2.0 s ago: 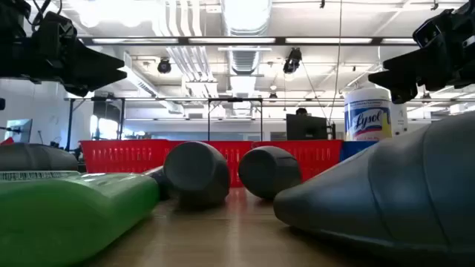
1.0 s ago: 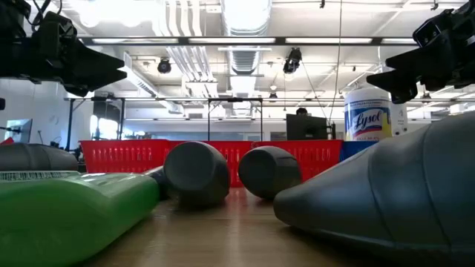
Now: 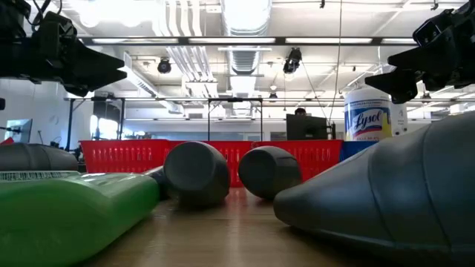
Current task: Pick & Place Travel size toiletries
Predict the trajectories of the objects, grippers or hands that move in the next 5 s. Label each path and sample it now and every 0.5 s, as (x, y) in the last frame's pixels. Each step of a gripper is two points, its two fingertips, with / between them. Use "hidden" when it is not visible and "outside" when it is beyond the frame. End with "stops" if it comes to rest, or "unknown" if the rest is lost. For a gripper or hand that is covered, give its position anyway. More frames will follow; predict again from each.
robot's right gripper: (388, 62)/(365, 81) (386, 63)/(366, 79) (384, 64)/(367, 78) (383, 65)/(368, 78) (384, 65)/(368, 78) (386, 63)/(366, 79) (367, 66)/(360, 86) (362, 59)/(362, 96) (377, 9)/(366, 50) (407, 14)/(437, 61) outside

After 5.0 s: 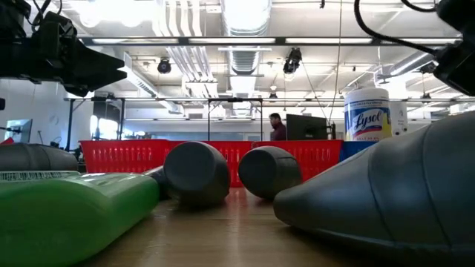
small pink and clear toiletry pack: hidden hidden hidden hidden hidden hidden hidden (293, 128) (289, 143) hidden hidden
robot's right gripper: outside outside outside outside outside outside (304, 61)/(308, 63) (280, 122)/(284, 124) (280, 143)/(289, 146) (281, 121)/(307, 130) (389, 108)/(442, 109)

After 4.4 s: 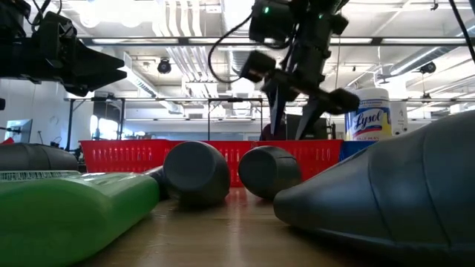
blue travel toothbrush: hidden hidden hidden hidden hidden hidden hidden hidden hidden (368, 87) (279, 108)
robot's right gripper: (275, 129)/(297, 138) (372, 103)/(417, 107) (429, 154)/outside (441, 179)/outside (422, 175)/(472, 173) (442, 191)/outside (431, 192)/outside (439, 209)/(462, 209) outside (310, 98)/(315, 100) (277, 113)/(280, 114)

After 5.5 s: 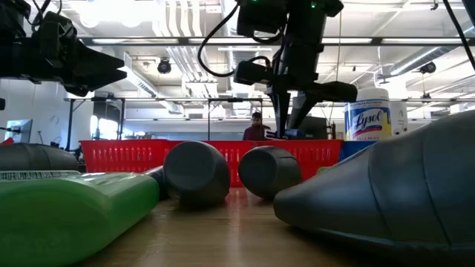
robot's right gripper: (281, 135)/(287, 136) (277, 135)/(297, 138) (287, 101)/(322, 115) (300, 104)/(373, 146) (371, 117)/(443, 121) (339, 138)/(403, 141) (346, 176)/(406, 170) (333, 192)/(387, 188) (335, 195)/(395, 190) (338, 195)/(391, 191) (344, 193)/(372, 194)

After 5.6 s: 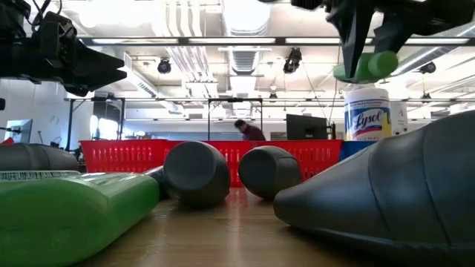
small green bottle: (365, 67) (364, 112) hidden hidden hidden hidden hidden hidden hidden hidden hidden
robot's left gripper: (125, 79)/(122, 71) (125, 80)/(122, 71) (125, 80)/(122, 71) (125, 78)/(124, 50) (89, 82)/(93, 58) outside outside outside outside outside outside
robot's right gripper: (352, 78)/(370, 82) (345, 128)/(360, 131) (348, 135)/(375, 138) (309, 102)/(343, 112) (309, 92)/(349, 106) (326, 81)/(366, 99) (333, 78)/(363, 99) (332, 80)/(360, 99) stops

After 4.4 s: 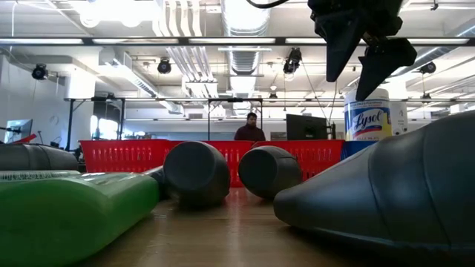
robot's right gripper: (331, 81)/(358, 100) (330, 81)/(357, 100) (330, 81)/(356, 99) (298, 35)/(316, 72) outside outside/(207, 5) outside outside outside outside (203, 3)/(205, 7)

